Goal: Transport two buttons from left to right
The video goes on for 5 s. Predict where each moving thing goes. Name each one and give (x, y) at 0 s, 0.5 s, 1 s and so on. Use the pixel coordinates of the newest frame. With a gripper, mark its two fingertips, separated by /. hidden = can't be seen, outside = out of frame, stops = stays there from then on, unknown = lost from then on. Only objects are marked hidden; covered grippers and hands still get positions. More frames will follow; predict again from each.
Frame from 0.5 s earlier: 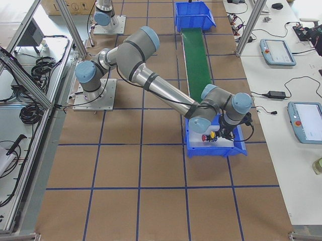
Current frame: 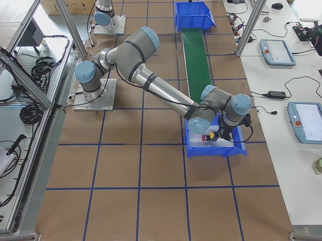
robot's right gripper: (220, 131)/(223, 137) (220, 131)/(222, 137) (220, 131)/(222, 138) (219, 131)/(222, 138) (219, 130)/(223, 138) (222, 125)/(226, 133) (229, 98)/(238, 111) (228, 61)/(238, 72) (213, 41)/(220, 51) (191, 35)/(193, 47) (175, 32)/(176, 43)

